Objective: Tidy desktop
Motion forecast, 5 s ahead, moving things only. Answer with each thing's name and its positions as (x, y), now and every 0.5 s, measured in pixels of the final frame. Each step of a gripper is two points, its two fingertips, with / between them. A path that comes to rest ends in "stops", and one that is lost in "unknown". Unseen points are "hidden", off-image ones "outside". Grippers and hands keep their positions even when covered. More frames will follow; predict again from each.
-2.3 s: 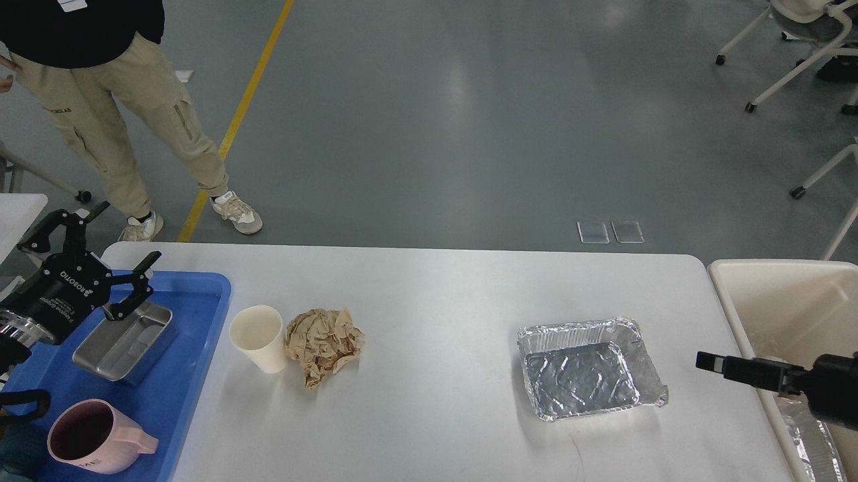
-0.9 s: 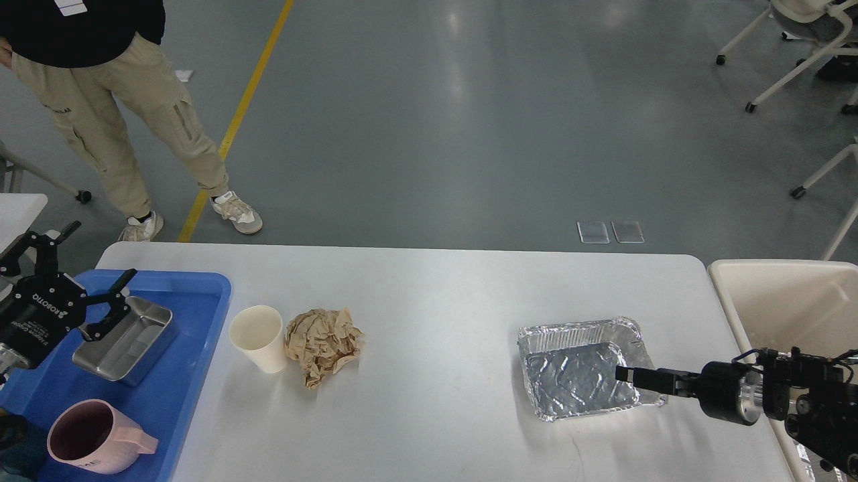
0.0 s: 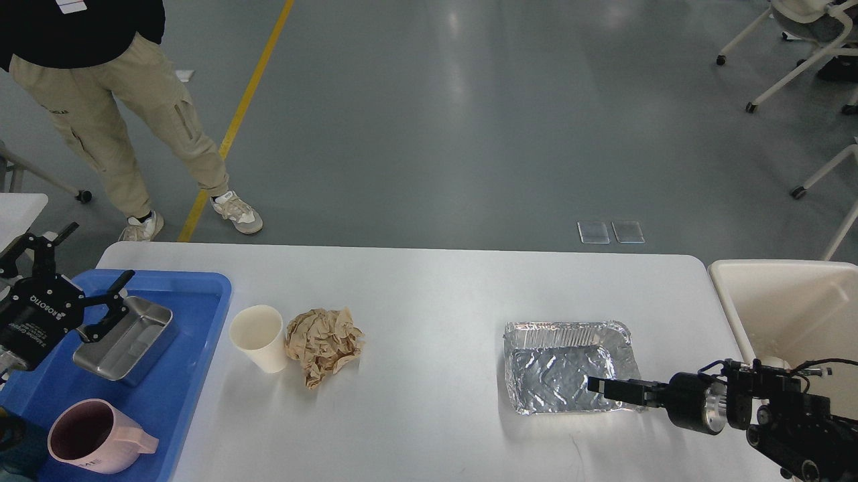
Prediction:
aluminum foil tray: (571, 367) (566, 370) (555, 416) (572, 418) (620, 390) (584, 345) (549, 300) (523, 278) (509, 272) (493, 269) (492, 265)
robot's left gripper: (83, 225)/(133, 268) (79, 225)/(130, 268) (80, 225)/(131, 268) (80, 225)/(131, 268) (83, 226)/(134, 268) (84, 226)/(135, 268) (94, 232)/(141, 276) (48, 234)/(91, 282) (6, 240)/(40, 293) (13, 223)/(6, 278) (31, 255)/outside
robot's right gripper: (584, 382)/(617, 384) (582, 403)/(607, 396) (594, 404)/(594, 404) (606, 406)/(606, 406) (668, 392)/(668, 392) (709, 345)/(709, 345) (629, 305)/(629, 305) (578, 294)/(578, 294) (564, 288)/(564, 288) (546, 283)/(546, 283) (544, 277)/(544, 277)

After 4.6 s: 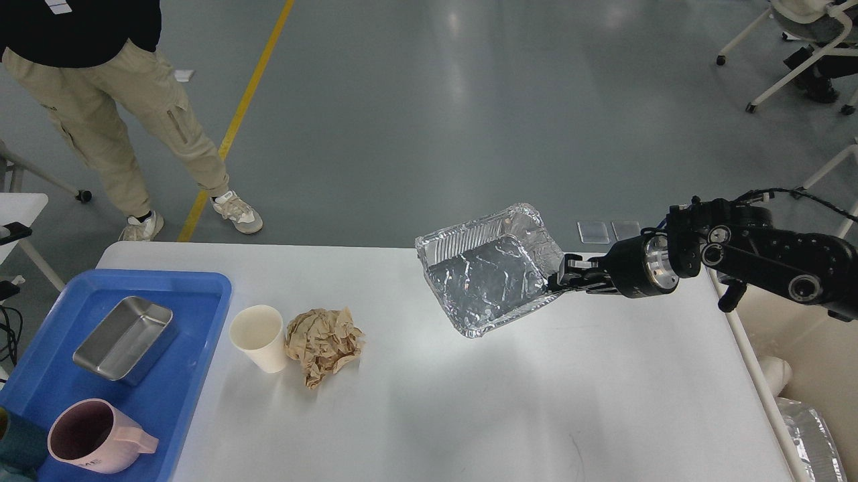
aluminum foil tray: (491, 269) (492, 264) (490, 263) (490, 266) (492, 269) (488, 262) (481, 258) (481, 258) (487, 256) (494, 258) (501, 254)
robot's left gripper: (23, 227)/(12, 281) (22, 252)/outside outside outside outside (43, 210)/outside (165, 275)/(112, 273) (231, 305)/(185, 288) (264, 313)/(220, 298) (269, 323)/(244, 313) (252, 334)/(252, 334)

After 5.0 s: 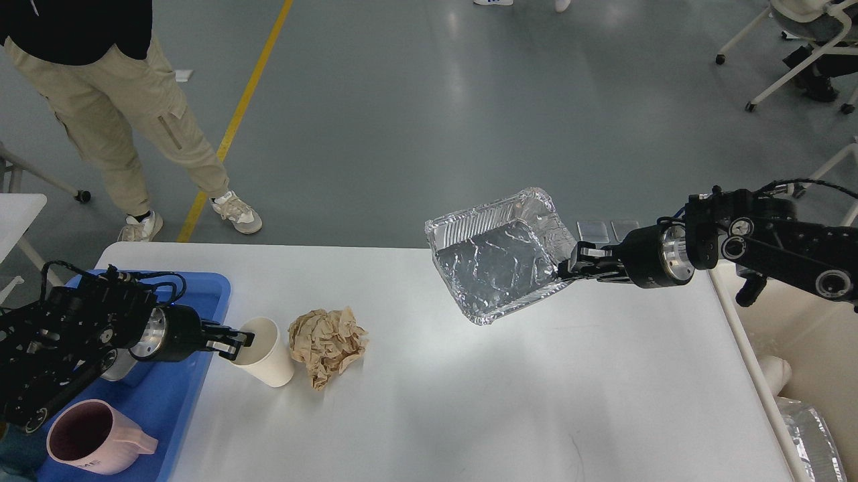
aluminum foil tray: (501, 254) (500, 257) (499, 260) (497, 262) (489, 261) (484, 262) (483, 262) (483, 262) (493, 264) (499, 263) (506, 262)
white paper cup: (263, 352) (224, 278) (186, 204) (157, 109) (304, 123) (468, 163) (505, 208) (529, 245) (541, 260) (523, 274) (526, 278)
robot's left gripper: (252, 334)/(252, 334) (231, 335)/(231, 335) (190, 270)/(190, 270) (135, 88)/(134, 88) (291, 94)/(290, 94) (458, 132)/(457, 132) (524, 193)/(521, 189) (533, 218)/(498, 180) (457, 138)/(413, 118) (247, 149)/(209, 161) (74, 156)/(68, 199)
robot's right gripper: (554, 269)/(554, 269) (556, 275)/(556, 275) (555, 278)/(555, 278) (551, 276)/(551, 276) (541, 275)/(541, 275) (539, 275)/(539, 275) (537, 275)/(537, 275) (539, 274)/(539, 274) (547, 276)/(547, 276) (552, 274)/(552, 274) (559, 275)/(559, 275)

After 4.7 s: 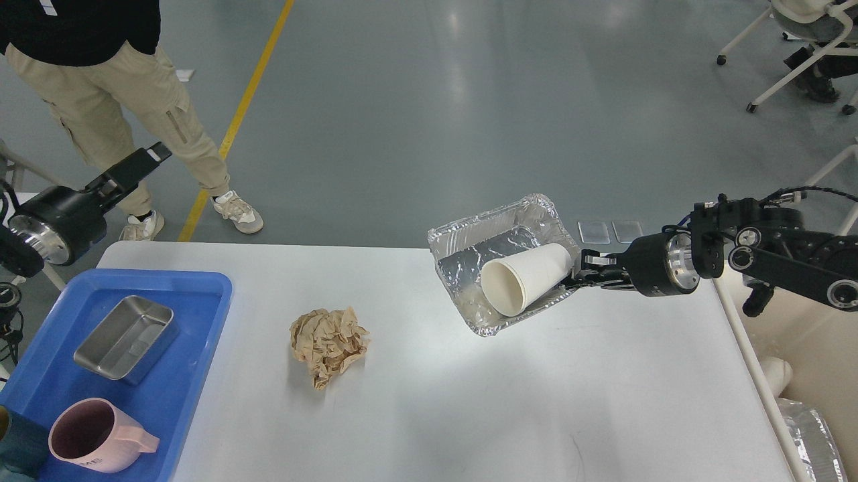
robot's left gripper: (154, 144)/(125, 172) (68, 188)/(55, 232) outside outside outside (107, 260)/(54, 269) (238, 283)/(192, 269) (314, 341)/(277, 314) (327, 341)/(291, 317) (332, 364)/(315, 344) (300, 359)/(300, 359)

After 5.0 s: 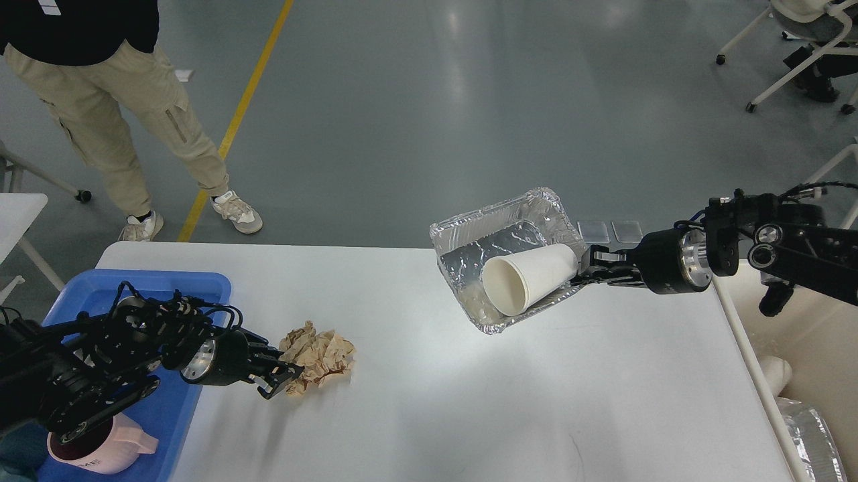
aluminum foil tray: (509, 258) (509, 262) (508, 265) (507, 267) (502, 264) (502, 262) (507, 259) (514, 255) (532, 254) (541, 257) (550, 259)
white paper cup: (528, 278) (528, 281) (527, 284) (526, 285) (520, 282) (521, 280) (525, 276) (531, 272) (546, 271) (554, 275) (564, 277)
crumpled brown paper: (315, 357) (255, 275) (196, 193) (192, 123) (374, 120) (487, 165) (537, 191) (542, 203) (556, 205) (563, 210) (574, 213)
robot's left gripper: (299, 360)/(299, 360) (245, 321)/(245, 321) (140, 232)/(139, 232) (183, 92)/(180, 91) (350, 119)/(347, 117) (478, 165)/(476, 162) (518, 203)/(503, 182) (529, 212)/(495, 169) (540, 192)/(502, 149) (429, 145)/(386, 123) (231, 73)/(222, 110)
robot's right gripper: (563, 272)/(563, 272) (564, 278)/(564, 278) (563, 283)/(563, 283) (559, 276)/(559, 276) (556, 275)/(556, 275) (553, 271)/(553, 271) (561, 266)/(561, 266) (566, 262)/(566, 262) (579, 265)/(579, 265) (590, 269)/(590, 269) (597, 276)/(597, 276)

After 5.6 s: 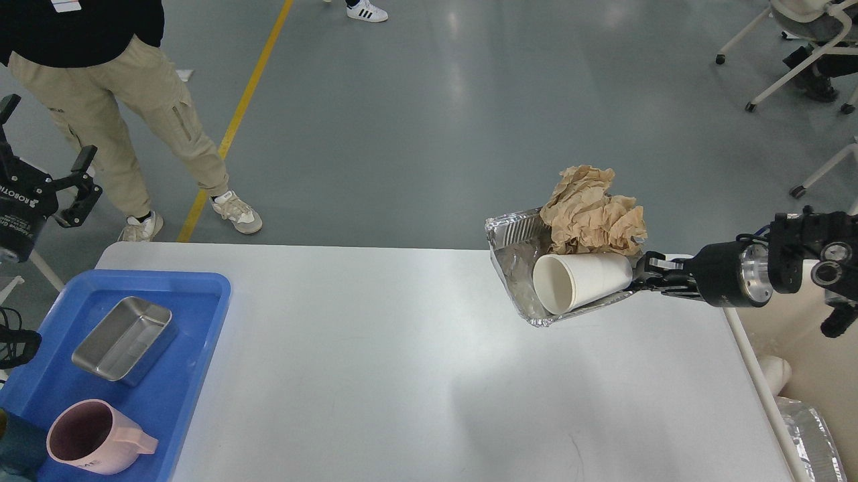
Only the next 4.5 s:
aluminum foil tray: (564, 260) (625, 243) (697, 241) (774, 269) (857, 295) (857, 335) (817, 430) (814, 433) (814, 432) hidden
white paper cup: (581, 280) (631, 266) (695, 263) hidden hidden hidden hidden hidden hidden hidden
crumpled brown paper: (593, 216) (660, 211) (740, 222) hidden hidden hidden (822, 459) (820, 457) (819, 457) hidden
robot's left gripper: (22, 97)/(91, 143) (14, 148)/(93, 177) (32, 165)/(111, 187) (40, 181)/(118, 201) (43, 191)/(121, 211) (40, 203)/(118, 223) stops
robot's right gripper: (615, 277)/(615, 277) (650, 272)/(650, 272) (734, 298)/(734, 298) (818, 348)/(818, 348) outside outside outside (833, 289)/(839, 343) (745, 166)/(721, 216) (658, 117)/(605, 154)

